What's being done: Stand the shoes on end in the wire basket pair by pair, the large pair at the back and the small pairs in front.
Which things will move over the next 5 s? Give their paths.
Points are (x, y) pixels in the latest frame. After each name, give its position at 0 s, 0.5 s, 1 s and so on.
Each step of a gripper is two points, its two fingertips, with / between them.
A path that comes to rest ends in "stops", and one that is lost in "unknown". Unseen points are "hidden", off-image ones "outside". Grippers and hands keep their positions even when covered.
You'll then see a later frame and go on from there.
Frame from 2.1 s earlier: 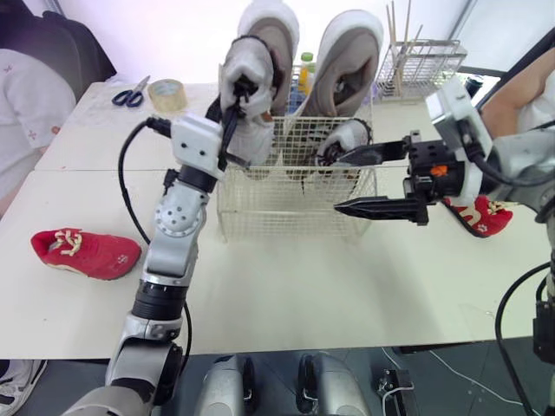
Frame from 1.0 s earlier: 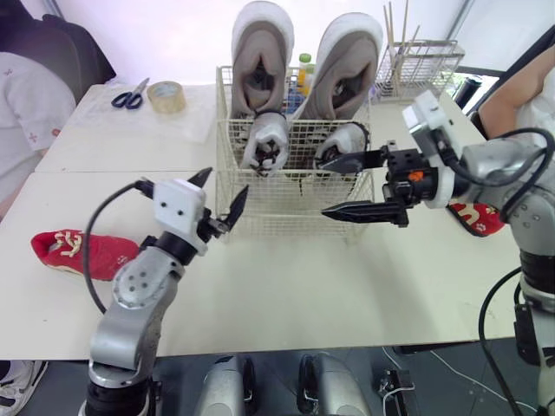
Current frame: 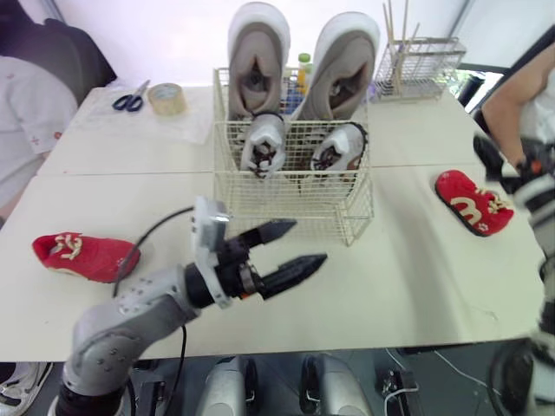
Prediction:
small red shoe: (471, 203) (471, 203) (469, 201) (476, 156) (424, 100) (257, 117) (256, 127) (255, 137) (247, 132) (242, 136) (249, 129)
left gripper: (328, 256)/(297, 222) (343, 291)/(310, 252) (334, 300)/(301, 262) (312, 292)/(281, 256) (251, 256)/(224, 230) (159, 215)/(135, 204) (166, 202)/(150, 191) (174, 190)/(164, 178) (193, 195)/(178, 176) (198, 177)/(178, 163) (209, 162)/(197, 163)
right gripper: (475, 137)/(490, 142) (478, 218)/(519, 217) (462, 214)/(495, 207) (463, 172)/(487, 162) (431, 113)/(447, 85) (319, 110)/(326, 36) (313, 116)/(312, 51) (306, 121)/(297, 65) (296, 119)/(281, 68) (293, 123)/(279, 67) (307, 124)/(291, 64)

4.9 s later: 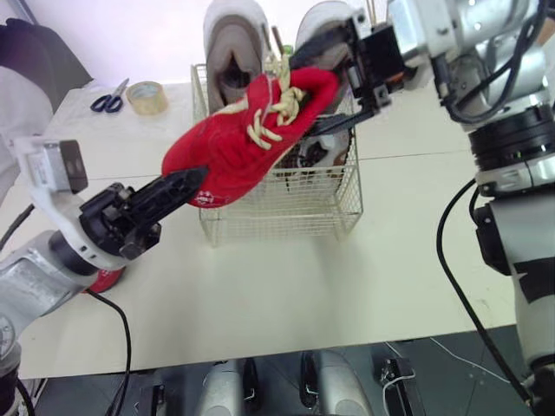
small red shoe: (248, 139) (251, 89) (261, 75) (283, 94) (310, 130) (336, 167) (328, 181) (329, 185) (343, 181) (347, 171) (343, 179)
left gripper: (208, 168)/(195, 168) (213, 136)/(203, 143) (225, 128)/(215, 138) (235, 152)/(221, 155) (234, 195)/(217, 184) (234, 237)/(212, 213) (239, 245)/(217, 222) (230, 250)/(210, 229) (214, 247)/(195, 228) (189, 237)/(167, 222) (134, 212)/(101, 204)
right gripper: (303, 133)/(289, 62) (325, 88)/(300, 74) (313, 64)/(298, 85) (305, 74)/(307, 97) (323, 122)/(325, 126) (341, 171)/(343, 154) (332, 192)/(335, 154) (341, 199)/(331, 159) (363, 181)/(366, 144) (379, 146)/(387, 107) (377, 127)/(377, 80)

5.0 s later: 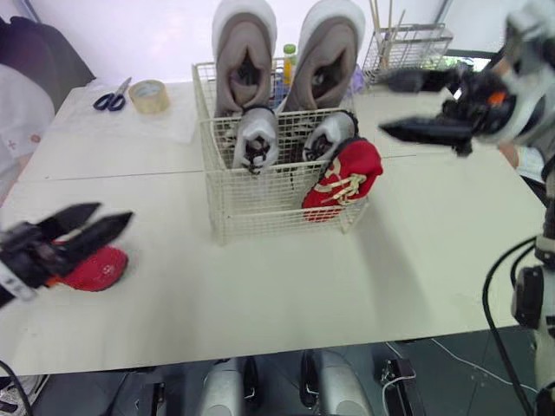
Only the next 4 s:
small red shoe: (76, 264) (76, 264) (77, 258) (74, 253) (119, 144) (213, 106) (256, 149) (248, 172) (237, 183)
left gripper: (134, 212)/(101, 204) outside (61, 249)/(53, 277) (59, 249)/(54, 268) (103, 131)/(97, 145) (202, 99)/(187, 95) (247, 154)/(230, 136) (245, 184)/(222, 163) (226, 202)/(203, 175)
right gripper: (377, 127)/(377, 80) (313, 262)/(258, 189) (305, 270)/(260, 201) (302, 261)/(267, 194) (337, 192)/(311, 128) (373, 184)/(355, 128) (381, 214)/(367, 166) (379, 226)/(365, 184) (371, 234)/(355, 195)

